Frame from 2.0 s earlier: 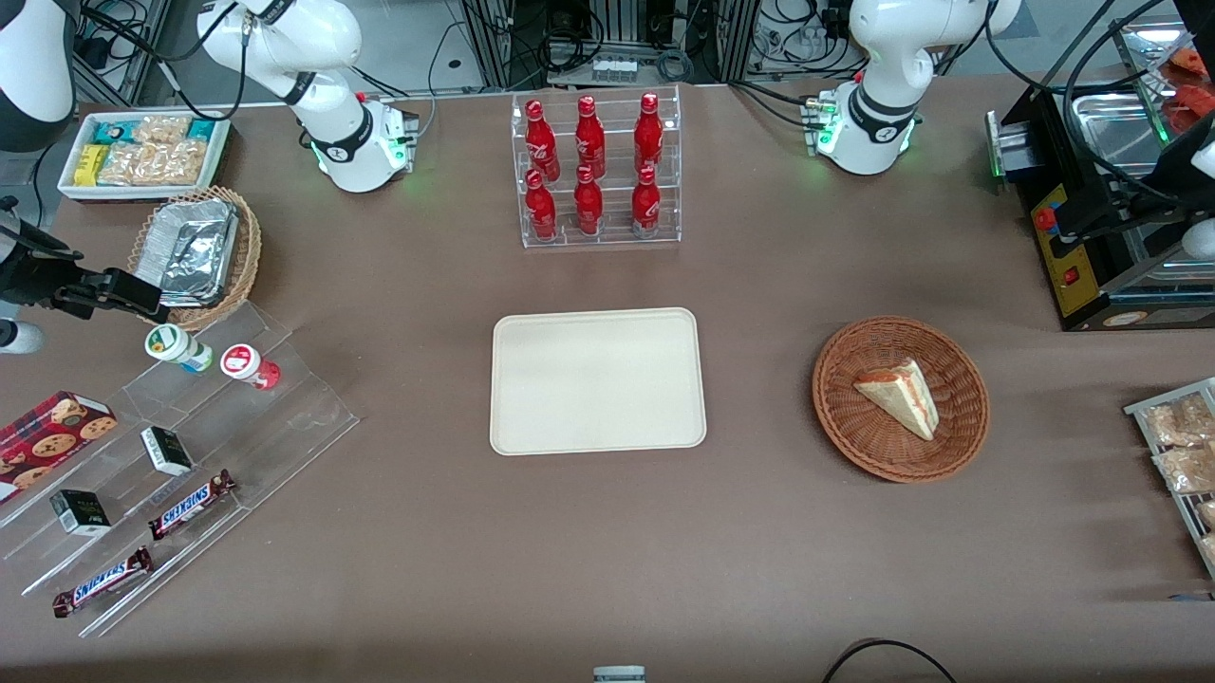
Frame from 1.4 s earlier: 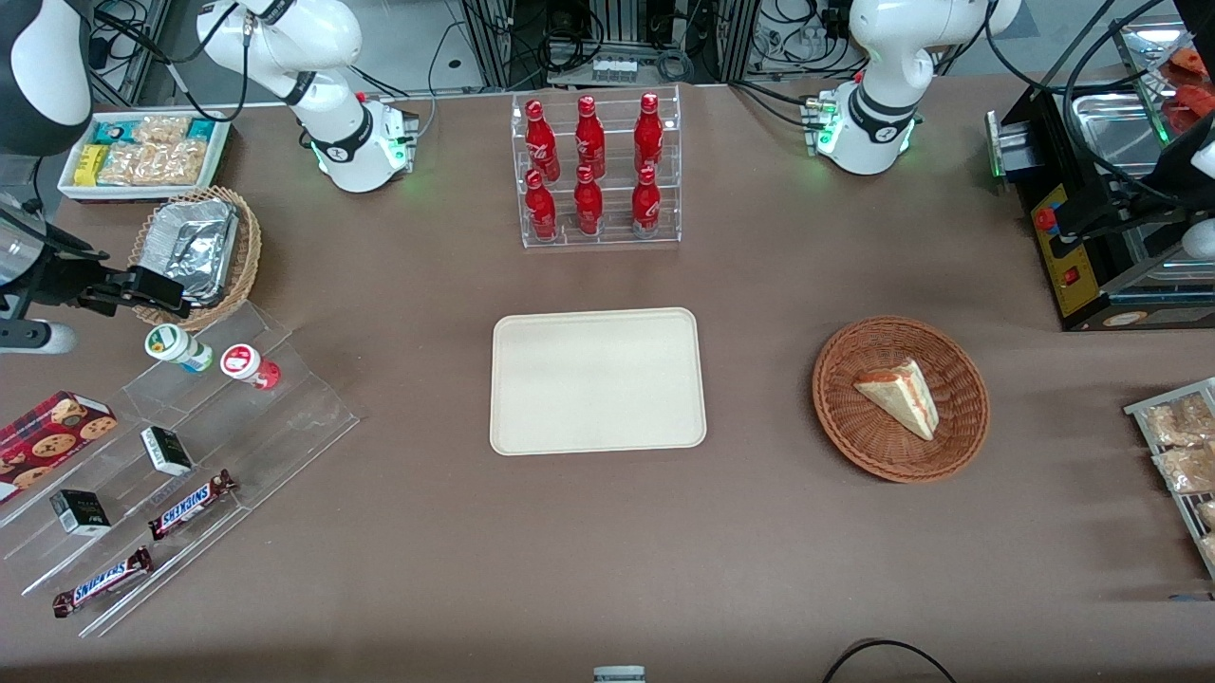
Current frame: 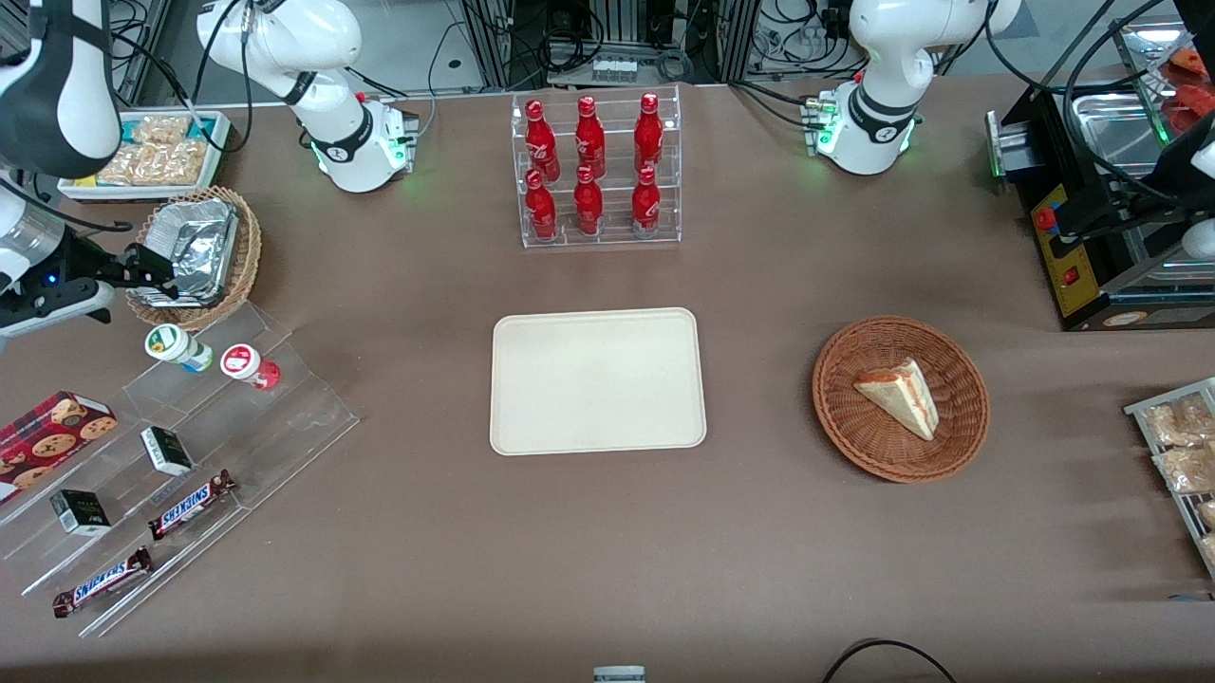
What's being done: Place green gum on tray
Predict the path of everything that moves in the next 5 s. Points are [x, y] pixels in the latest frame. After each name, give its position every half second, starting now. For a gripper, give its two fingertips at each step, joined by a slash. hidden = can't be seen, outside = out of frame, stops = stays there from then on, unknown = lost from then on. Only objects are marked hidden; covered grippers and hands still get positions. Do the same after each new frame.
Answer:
green-and-white gum bottle: [178, 347] [178, 347] [178, 347] [178, 347] [178, 347] [178, 347] [171, 336] [169, 294] [311, 284] [431, 296] [504, 301]
black two-finger gripper: [175, 290]/[171, 262] [176, 299]/[176, 269] [179, 313]/[182, 283] [183, 333]/[198, 306] [180, 352]/[198, 324] [177, 355]/[192, 334] [169, 345]/[184, 323] [169, 301]/[182, 275] [315, 293]/[326, 268] [434, 305]/[448, 280] [506, 311]/[525, 288]

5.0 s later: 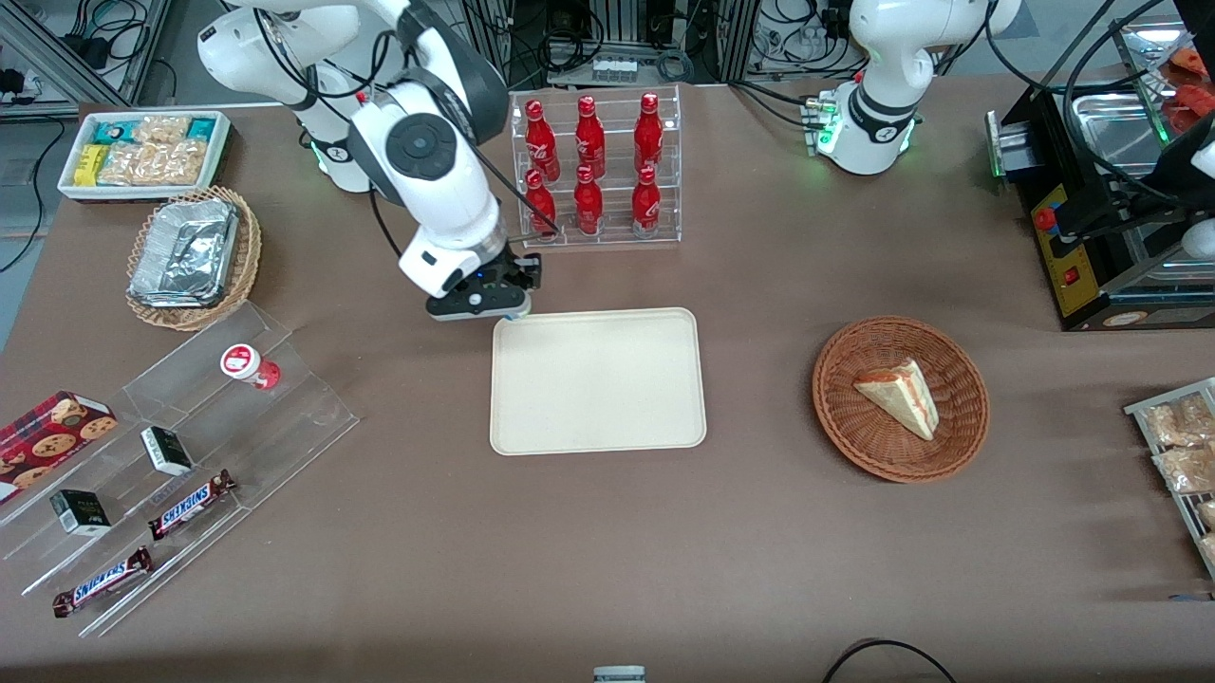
green-and-white gum bottle: [511, 302] [542, 305] [556, 315] [572, 329] [584, 345] [590, 355] stops
black two-finger gripper: [513, 311]/[532, 288] [542, 314]/[561, 292] [556, 323]/[575, 302] [570, 336]/[590, 316] [581, 353]/[602, 334] [586, 360]/[609, 343] [585, 356]/[608, 337] [583, 351]/[608, 330] [536, 312]/[559, 288] [418, 280]/[434, 254] [299, 277]/[304, 250]

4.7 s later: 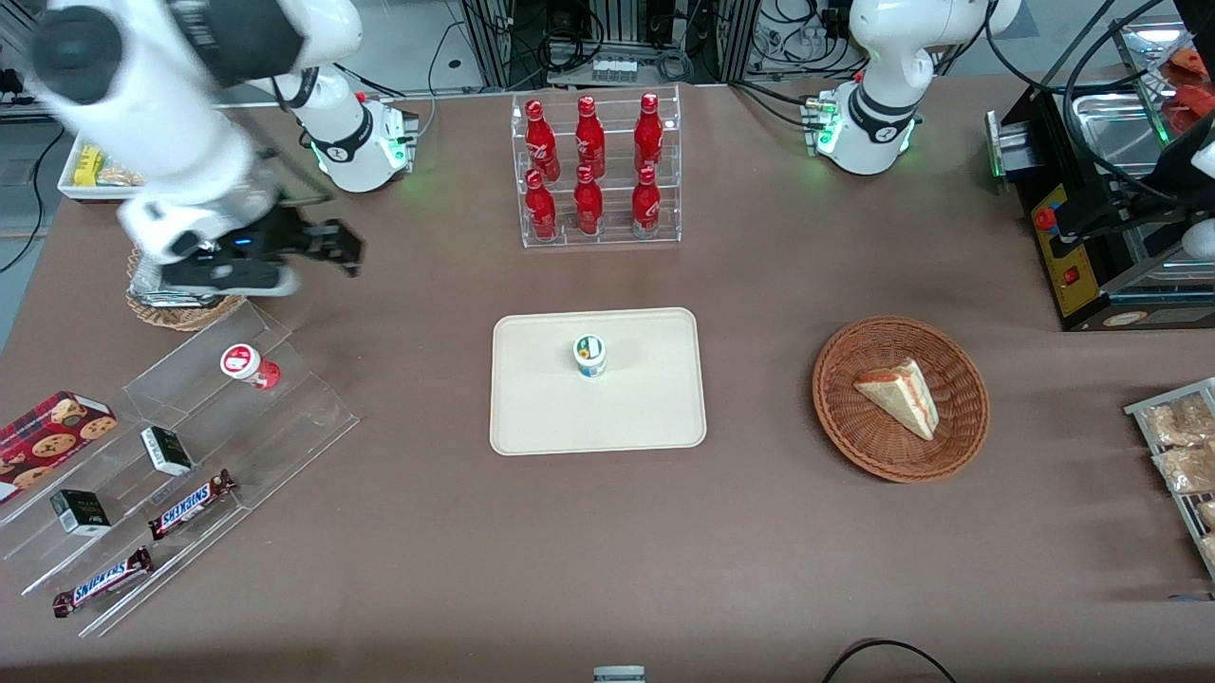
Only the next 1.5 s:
black two-finger gripper: [349, 273]/[361, 247] [252, 281]/[253, 253] [189, 287]/[184, 260] [178, 296]/[173, 272]

